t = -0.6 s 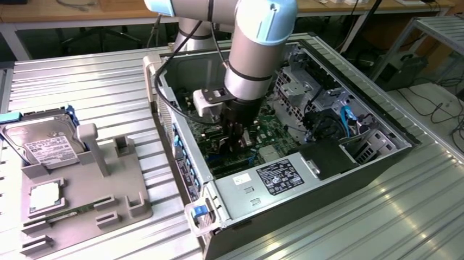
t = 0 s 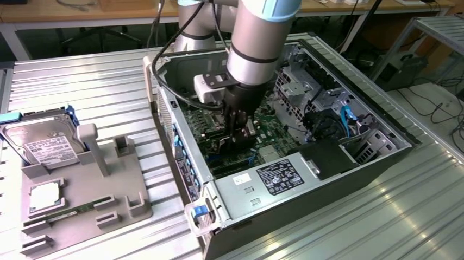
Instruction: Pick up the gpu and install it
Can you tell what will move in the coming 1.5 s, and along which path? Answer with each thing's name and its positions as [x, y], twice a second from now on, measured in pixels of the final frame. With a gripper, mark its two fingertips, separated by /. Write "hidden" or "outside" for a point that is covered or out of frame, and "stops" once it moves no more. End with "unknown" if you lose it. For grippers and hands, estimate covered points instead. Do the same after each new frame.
gripper: [228, 136]/[233, 145] [230, 128]/[235, 137] [231, 131]/[234, 136] [233, 133]/[233, 133]

